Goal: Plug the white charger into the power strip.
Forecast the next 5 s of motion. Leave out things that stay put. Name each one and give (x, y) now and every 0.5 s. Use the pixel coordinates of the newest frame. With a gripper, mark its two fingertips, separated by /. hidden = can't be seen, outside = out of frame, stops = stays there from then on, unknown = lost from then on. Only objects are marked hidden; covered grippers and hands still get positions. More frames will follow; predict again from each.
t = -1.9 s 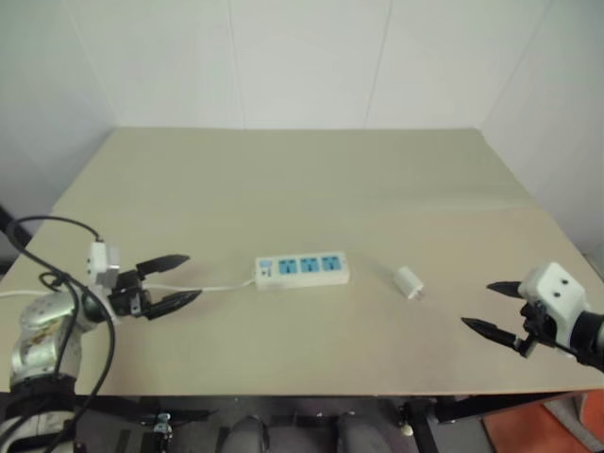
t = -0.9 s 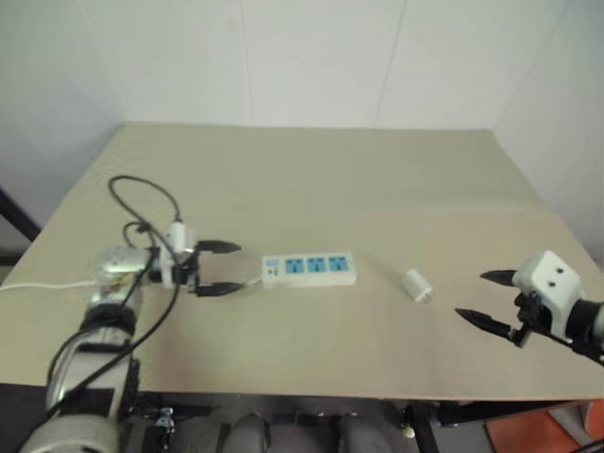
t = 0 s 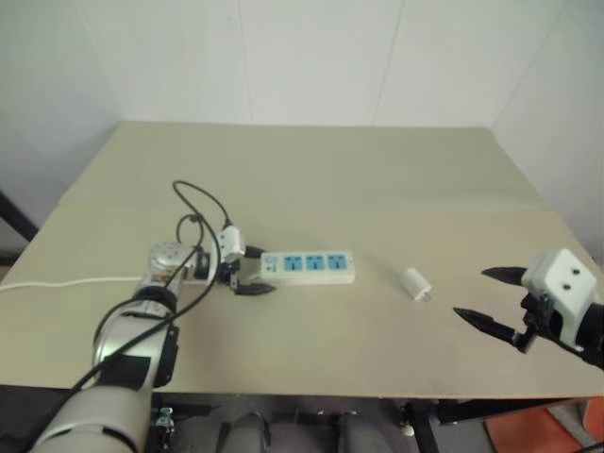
white power strip with blue sockets: (307, 267) (306, 277) (306, 277) (305, 277) (312, 284) (313, 287) (311, 287) (309, 287) (308, 288) (310, 290) (314, 293)
white charger: (416, 284) (414, 283) (414, 283) (414, 283) (419, 284) (418, 283) (415, 282) (411, 281) (400, 273) (375, 256) (335, 244)
left gripper: (272, 253)/(277, 288) (276, 262)/(279, 300) (277, 263)/(283, 299) (276, 266)/(282, 296) (280, 268)/(286, 302) (281, 270)/(287, 304) (279, 270)/(285, 304) (277, 271)/(282, 305) (276, 271)/(282, 305) (278, 273)/(285, 307) (282, 276)/(287, 310)
right gripper: (480, 272)/(452, 308) (483, 279)/(453, 313) (485, 279)/(454, 313) (487, 275)/(457, 308) (434, 274)/(416, 290) (406, 268)/(394, 277) (403, 267)/(392, 276) (407, 270)/(389, 280) (396, 263)/(378, 275) (368, 244)/(357, 256) (327, 230)/(321, 242)

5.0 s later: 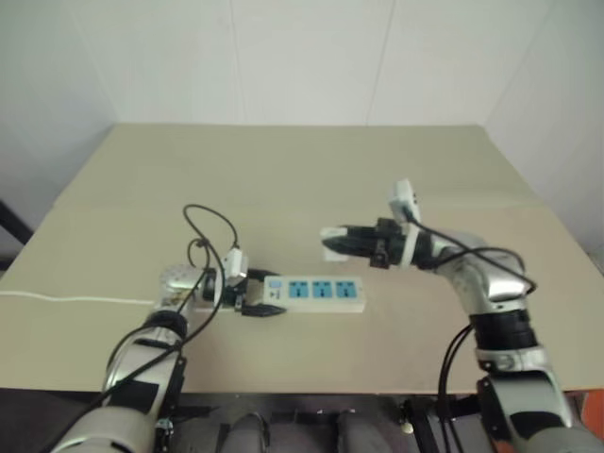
white charger: (335, 244) (309, 266) (293, 265) (296, 270) (297, 275) (301, 278) (299, 280) stops
left gripper: (282, 276)/(287, 310) (282, 277)/(287, 312) (281, 278)/(286, 313) (281, 278)/(286, 314) (281, 278)/(286, 314) (281, 279)/(286, 314) (280, 280)/(285, 315) (279, 280)/(284, 315) (282, 280)/(285, 315) (268, 260)/(268, 297) (225, 260)/(221, 302)
right gripper: (327, 230)/(321, 242) (302, 252)/(296, 267) (287, 250)/(281, 265) (290, 255)/(284, 271) (292, 261)/(286, 276) (295, 264)/(289, 280) (293, 267)/(288, 284) (292, 268)/(286, 285) (296, 264)/(291, 292) (314, 260)/(311, 295) (399, 243)/(399, 286)

